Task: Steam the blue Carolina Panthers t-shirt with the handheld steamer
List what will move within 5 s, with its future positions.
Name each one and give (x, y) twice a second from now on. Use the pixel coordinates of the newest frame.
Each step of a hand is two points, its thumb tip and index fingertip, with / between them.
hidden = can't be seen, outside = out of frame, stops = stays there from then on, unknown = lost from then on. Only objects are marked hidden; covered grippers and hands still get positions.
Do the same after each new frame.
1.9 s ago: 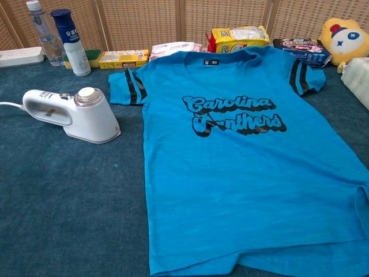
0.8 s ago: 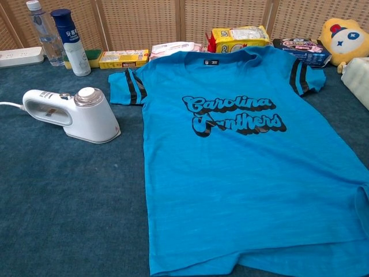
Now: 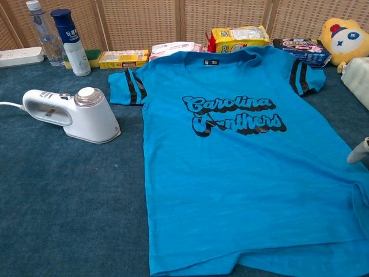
white handheld steamer: (78, 115) (78, 115) (78, 115) (78, 115) (78, 115) (78, 115) (78, 115) (78, 115) (78, 115) (84, 113) (85, 110)
left robot hand: outside outside outside outside outside (0, 114)/(14, 65) (14, 115)/(46, 67) (35, 113)/(62, 70) (56, 115)/(81, 73) (73, 114)/(98, 77) (75, 114)/(86, 96)
right robot hand: (362, 193)/(348, 161) (350, 189)/(349, 177) (359, 192)/(361, 184) (367, 193)/(367, 185) (366, 185)/(367, 177) (366, 179)/(367, 171) (368, 171)/(368, 163) outside outside outside outside

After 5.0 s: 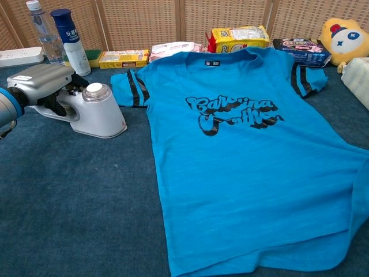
white handheld steamer: (85, 110) (81, 113) (70, 113) (82, 106) (133, 114) (189, 136) (201, 139) (183, 128) (187, 129) (218, 146) (214, 153)
left robot hand: (75, 114)/(86, 96) (70, 115)/(80, 98) (61, 112)/(66, 94) (70, 106)/(75, 84) (120, 112)/(126, 90) (174, 133)/(184, 111) (186, 137)/(195, 117) (170, 126)/(177, 107) (174, 127)/(182, 107) (203, 142)/(213, 122) (197, 148)/(208, 128)

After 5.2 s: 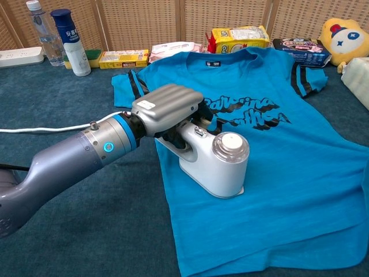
white handheld steamer: (208, 155) (187, 134) (177, 119) (188, 118) (190, 116) (183, 110) (189, 111) (204, 121) (202, 124) (211, 139) (212, 151)
left robot hand: (190, 149)/(202, 129) (172, 130)/(182, 111) (165, 115)/(173, 97) (176, 114)/(184, 96) (178, 112)/(186, 94) (172, 106)/(179, 87) (177, 108)/(185, 90) (191, 118)/(200, 100) (190, 121)/(199, 103) (196, 135)/(208, 117) (194, 145)/(208, 125)
right robot hand: outside (368, 167)/(368, 159) (359, 172)/(357, 164) (355, 174)/(353, 167) (354, 177)/(352, 170) (353, 181)/(351, 174) (354, 183)/(351, 176) (356, 183)/(353, 176) (355, 183)/(352, 176) stops

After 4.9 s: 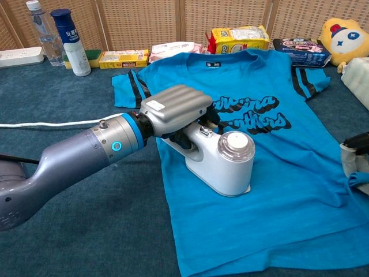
white handheld steamer: (214, 155) (199, 124) (176, 98) (179, 103) (195, 106) (214, 109) (204, 107) (178, 97) (139, 82) (81, 83) (86, 95)
left robot hand: (195, 149)/(210, 129) (183, 119)/(194, 100) (165, 95)/(171, 75) (168, 100)/(173, 82) (184, 105)/(189, 87) (202, 108)/(208, 89) (192, 106)/(197, 87) (168, 96)/(172, 77) (128, 84)/(130, 64) (71, 87)/(71, 65) (77, 98)/(77, 78)
right robot hand: (352, 183)/(350, 176) (352, 182)/(350, 175) (354, 182)/(352, 175) (359, 181)/(357, 174) (367, 179)/(364, 173) (368, 177)/(368, 170) (367, 180)/(364, 173) (362, 182)/(359, 175) (354, 184)/(351, 177) (345, 187)/(342, 180) (348, 187)/(345, 180)

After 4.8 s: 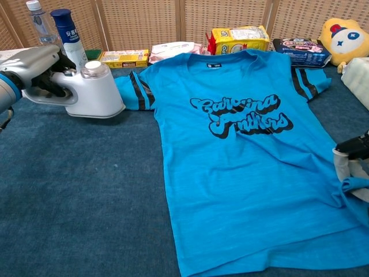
white handheld steamer: (81, 91) (95, 99) (104, 105) (104, 105) (103, 105) (102, 105) (100, 105) (104, 104) (109, 105) (111, 108) (111, 109)
left robot hand: (71, 95)/(71, 74) (86, 103)/(86, 84) (95, 108)/(95, 90) (95, 109)/(95, 90) (93, 108)/(93, 90) (92, 108)/(92, 89) (91, 107)/(91, 88) (97, 105)/(103, 62) (101, 105)/(104, 57) (96, 111)/(96, 59) (77, 107)/(74, 49)
right robot hand: (347, 187)/(344, 180) (350, 186)/(348, 179) (352, 186)/(349, 179) (352, 190)/(350, 183) (350, 194)/(349, 184) (349, 203)/(324, 147) (351, 201)/(321, 121) (352, 199)/(324, 115) (353, 199)/(326, 114) (352, 200)/(324, 116) (357, 199)/(331, 112)

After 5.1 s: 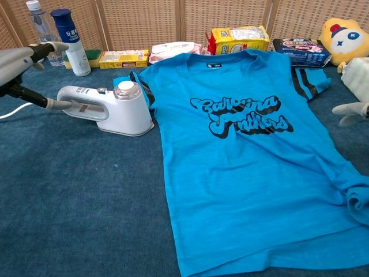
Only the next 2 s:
robot's left hand: (68, 74) outside outside outside unknown
robot's right hand: (356, 147) outside outside outside unknown

